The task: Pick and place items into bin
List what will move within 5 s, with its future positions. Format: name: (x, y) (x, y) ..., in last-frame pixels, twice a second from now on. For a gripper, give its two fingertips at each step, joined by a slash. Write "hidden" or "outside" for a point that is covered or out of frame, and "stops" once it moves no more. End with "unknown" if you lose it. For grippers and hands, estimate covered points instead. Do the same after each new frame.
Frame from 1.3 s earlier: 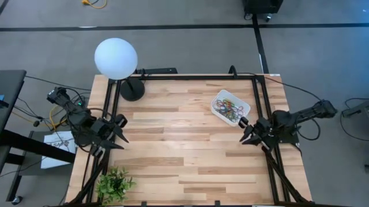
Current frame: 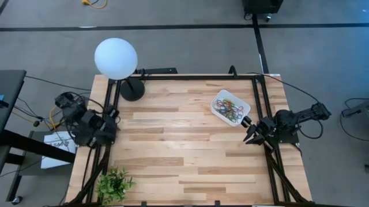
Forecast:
robot's left gripper: (120, 130)/(116, 135) (129, 137)/(125, 142) (133, 142)/(130, 147) (139, 138)/(137, 143) stops
robot's right gripper: (245, 143)/(244, 141) (243, 143)/(241, 142) (239, 142)/(237, 140) stops

